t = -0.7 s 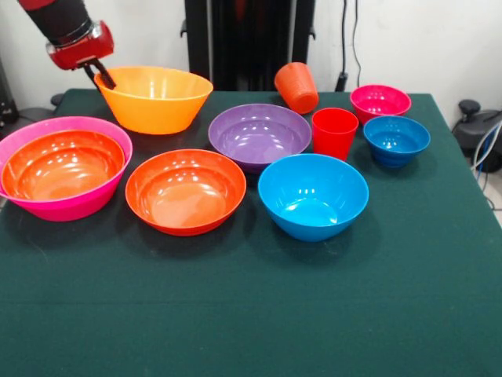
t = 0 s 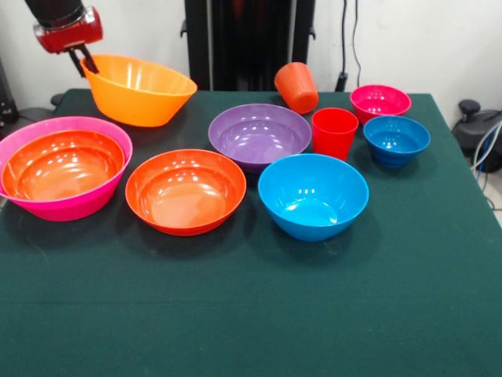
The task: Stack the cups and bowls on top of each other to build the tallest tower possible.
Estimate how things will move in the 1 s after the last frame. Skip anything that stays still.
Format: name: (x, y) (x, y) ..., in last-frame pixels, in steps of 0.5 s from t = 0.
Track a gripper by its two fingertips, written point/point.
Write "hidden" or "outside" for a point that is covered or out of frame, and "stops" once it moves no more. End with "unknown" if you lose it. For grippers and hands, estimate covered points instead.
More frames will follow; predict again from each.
yellow-orange bowl: (139, 90) (125, 81) (126, 81)
gripper: (99, 82)/(99, 82) (85, 64)/(85, 64) (76, 59)/(76, 59)

